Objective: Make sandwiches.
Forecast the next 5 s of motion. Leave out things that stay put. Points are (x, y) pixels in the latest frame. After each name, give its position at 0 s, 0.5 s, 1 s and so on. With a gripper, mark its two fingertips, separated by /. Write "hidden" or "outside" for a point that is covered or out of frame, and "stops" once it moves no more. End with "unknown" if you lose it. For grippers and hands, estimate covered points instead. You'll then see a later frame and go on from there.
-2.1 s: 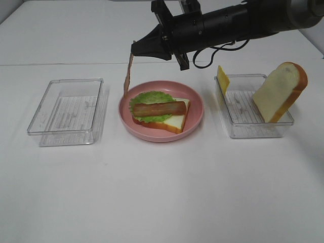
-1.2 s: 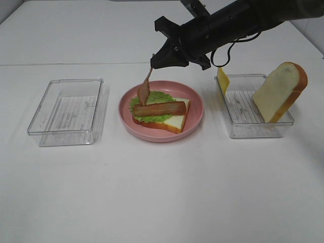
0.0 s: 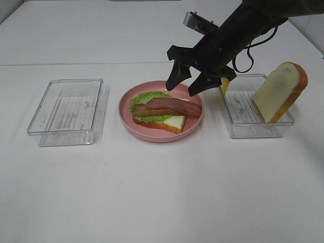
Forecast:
yellow cheese slice: (223, 82) (223, 82) (223, 82) (223, 82) (223, 82) (207, 71) (185, 56) (149, 79) (147, 98) (157, 102) (160, 104)
black robot gripper: (169, 90)/(191, 95) (177, 78)/(205, 81) (204, 58)/(235, 55) (212, 66)/(236, 64) (218, 79)/(232, 78) (204, 68)/(213, 69) (183, 48)/(188, 52) (148, 69)/(151, 73) (151, 91)/(155, 91) (162, 91)/(175, 90) (172, 77)/(198, 75)

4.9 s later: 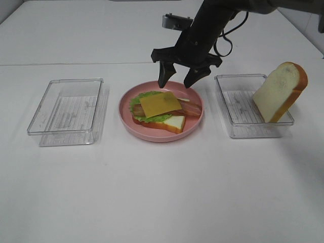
white bread slice: (280, 92) (280, 92) (280, 92) (280, 92) (278, 89) (272, 81) (219, 60) (161, 72) (148, 90) (154, 98) (157, 101)
black robot gripper: (161, 87)/(187, 87) (206, 52)/(236, 46) (265, 36)/(298, 34) (283, 55)/(315, 58) (277, 71)/(302, 73) (277, 68)/(290, 66) (230, 46)/(240, 47) (172, 60)/(182, 62) (159, 79)/(168, 84) (167, 89)/(176, 94) (171, 83)/(199, 96)

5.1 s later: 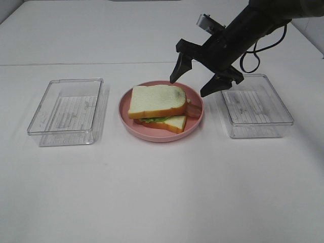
black robot gripper: (172, 83)/(202, 96) (218, 65)/(256, 64) (264, 41)/(311, 36) outside outside outside outside outside outside outside outside

